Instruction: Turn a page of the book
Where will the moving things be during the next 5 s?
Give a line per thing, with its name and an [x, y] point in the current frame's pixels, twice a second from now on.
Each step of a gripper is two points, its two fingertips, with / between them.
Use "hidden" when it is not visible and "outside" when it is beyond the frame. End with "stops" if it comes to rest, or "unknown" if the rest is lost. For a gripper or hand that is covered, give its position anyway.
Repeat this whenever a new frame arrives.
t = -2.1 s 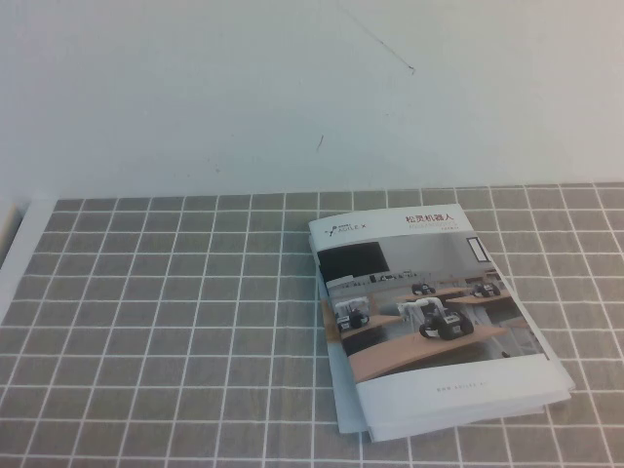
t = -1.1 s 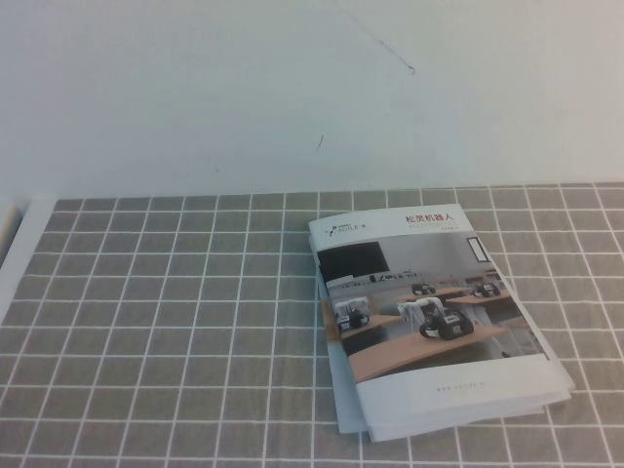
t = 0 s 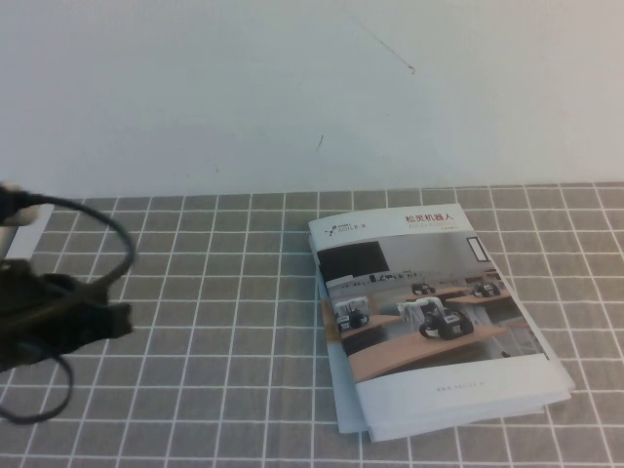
white booklet with robot photo cover: [432, 312] [432, 312] [432, 312] [432, 312] [429, 312] [428, 313] [428, 313] [427, 315] [420, 316] [409, 317] [400, 316]
robot's left gripper: [108, 294]/[108, 294] [274, 285]/[274, 285] [289, 319]/[289, 319] [290, 324]/[291, 324] [294, 340]/[294, 340] [304, 346]/[304, 346] [346, 278]/[346, 278] [349, 304]/[349, 304] stops
robot's right gripper: outside [566, 285]/[566, 285] [570, 320]/[570, 320] [561, 339]/[561, 339] [553, 354]/[553, 354] [538, 356]/[538, 356] [538, 284]/[538, 284] [515, 304]/[534, 299] [502, 327]/[520, 325] [485, 319]/[499, 321] [475, 310]/[488, 313]

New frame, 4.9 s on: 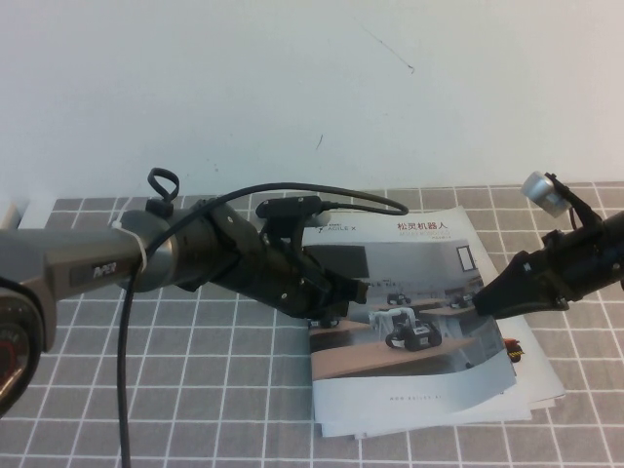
white booklet with robot photo cover: [402, 317] [391, 311] [389, 313] [388, 314] [388, 314] [388, 314] [390, 312] [388, 312] [385, 312] [372, 302] [372, 289]
robot's left gripper: [349, 307]/[349, 307] [349, 290]/[349, 290] [316, 309]/[316, 309] [312, 313]/[312, 313] [314, 313]/[314, 313] [321, 312]/[321, 312] [315, 291]/[315, 291] [303, 314]/[303, 314] [304, 317]/[304, 317] [308, 314]/[308, 314] [309, 314]/[309, 314]
robot's right gripper: [475, 310]/[488, 313] [470, 305]/[483, 309] [473, 306]/[487, 310] [450, 322]/[466, 324] [466, 331]/[485, 332] [449, 321]/[466, 323] [447, 311]/[462, 315] [453, 309]/[468, 314] [469, 326]/[488, 330] [439, 325]/[456, 329] [392, 263]/[401, 274]

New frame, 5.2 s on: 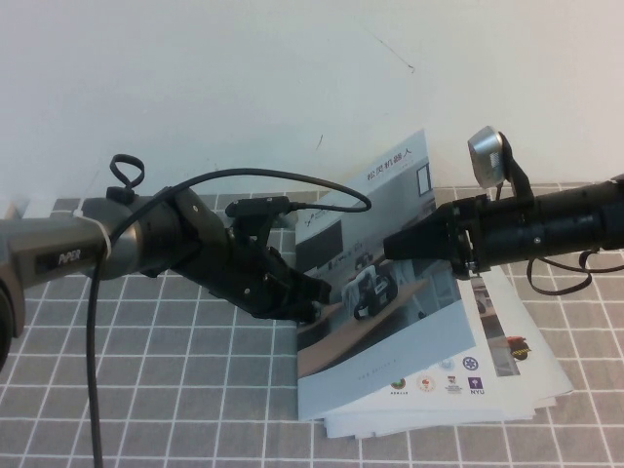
white booklet with robot photo cover: [376, 285] [384, 274] [373, 259] [372, 256] [360, 251] [333, 244] [342, 265] [340, 286] [309, 303] [302, 311] [295, 314]
robot's left gripper: [315, 312]/[315, 312] [324, 268]/[324, 268] [393, 341]/[393, 341] [513, 428]/[513, 428] [487, 390]/[487, 390] [422, 315]/[422, 315] [317, 289]/[317, 289] [315, 312]/[315, 312] [266, 365]/[266, 365] [275, 401]/[275, 402] [293, 341]/[293, 341]
robot's right gripper: [382, 252]/[390, 263] [375, 239]/[382, 251] [354, 231]/[361, 245] [353, 225]/[359, 239] [353, 225]/[359, 239] [356, 192]/[361, 205] [391, 279]/[399, 277] [404, 408]/[405, 407] [417, 418]/[418, 418] [414, 391]/[415, 390] [534, 230]/[535, 229]

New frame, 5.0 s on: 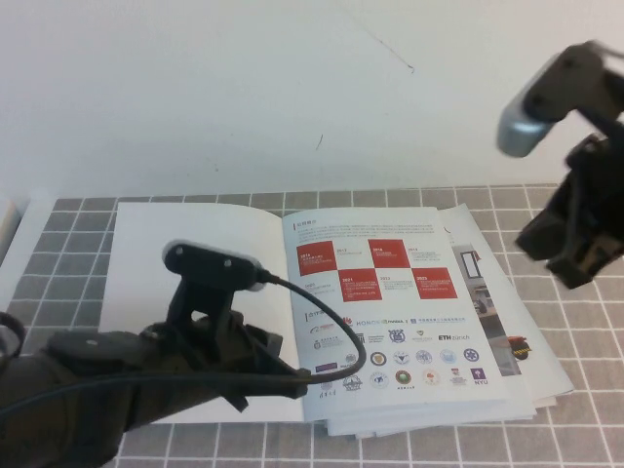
robot's left gripper: [293, 341]/[293, 341] [251, 227]/[251, 227] [264, 430]/[264, 430] [143, 346]/[143, 346] [74, 408]/[74, 408] [38, 458]/[38, 458] outside outside outside outside outside
robot's right gripper: [534, 230]/[535, 229] outside outside outside stops

